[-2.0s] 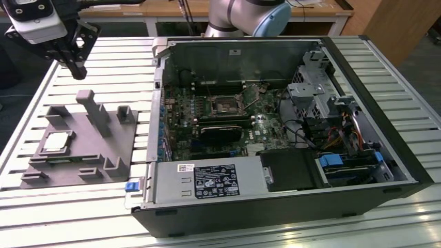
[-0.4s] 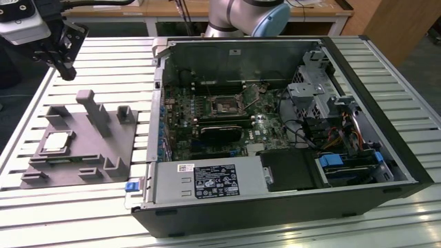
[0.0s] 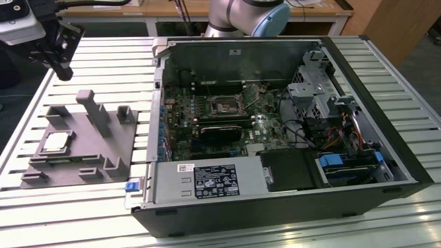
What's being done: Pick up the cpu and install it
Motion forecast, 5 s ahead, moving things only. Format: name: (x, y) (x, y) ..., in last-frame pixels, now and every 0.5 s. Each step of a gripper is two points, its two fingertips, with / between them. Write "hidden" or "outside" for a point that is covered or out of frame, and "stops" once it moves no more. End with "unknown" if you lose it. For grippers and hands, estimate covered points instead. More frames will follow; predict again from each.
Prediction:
gripper: (74, 104)/(74, 104) (71, 105)/(71, 105) (68, 105)/(68, 105) (65, 105)/(65, 105) (62, 106)/(62, 106) (59, 106)/(59, 106) (56, 107)/(56, 107) (53, 107)/(53, 107) (50, 107)/(50, 107) (47, 108)/(47, 108) (44, 108)/(44, 108)

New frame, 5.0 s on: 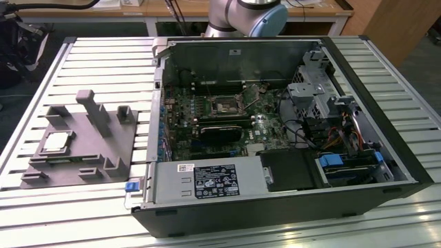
gripper: (44, 108)/(44, 108) (41, 109)/(41, 109) (38, 109)/(38, 109) (35, 110)/(35, 110) (32, 110)/(32, 110) (28, 111)/(28, 111) (24, 111)/(23, 111) (19, 112)/(19, 112) (17, 113)/(16, 113) stops

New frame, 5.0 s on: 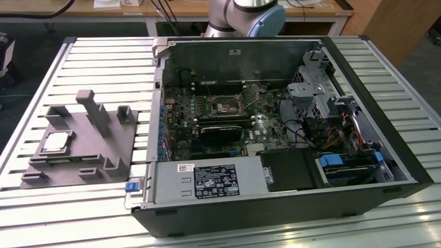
gripper: (17, 115)/(16, 115) (18, 117)/(18, 117) (19, 119)/(19, 119) (21, 120)/(19, 120) (28, 122)/(16, 122) (36, 124)/(14, 125) (43, 125)/(10, 127) (44, 126)/(12, 129) stops

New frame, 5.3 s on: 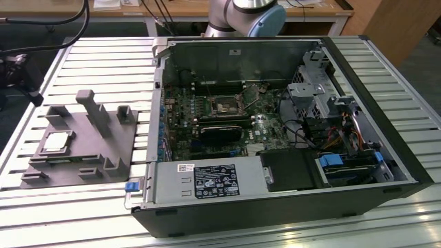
gripper: (47, 129)/(15, 131) (48, 130)/(17, 132) (49, 130)/(17, 133) (49, 131)/(18, 133) (50, 131)/(18, 134) (50, 132)/(19, 135) (51, 133)/(20, 135) (53, 134)/(22, 137) (54, 136)/(24, 139) (58, 138)/(25, 141) (60, 141)/(28, 143)

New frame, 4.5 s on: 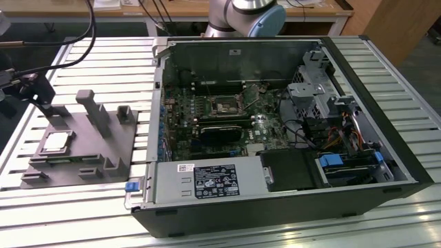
gripper: (58, 138)/(25, 141) (60, 141)/(28, 143) (63, 143)/(31, 145) (65, 145)/(33, 148) (67, 146)/(35, 150) (69, 148)/(38, 152) (71, 150)/(40, 154) (73, 152)/(42, 155) (74, 154)/(45, 157) (76, 156)/(47, 159) (78, 158)/(49, 161)

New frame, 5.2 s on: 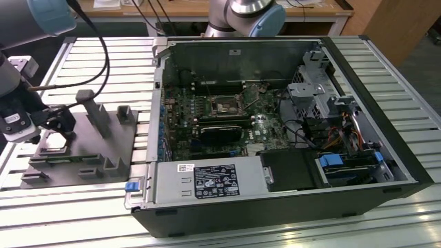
silver square CPU chip: (56, 141) (56, 141) (56, 141) (56, 141) (56, 141) (55, 141) (55, 141) (55, 141) (52, 138) (50, 136) (49, 136)

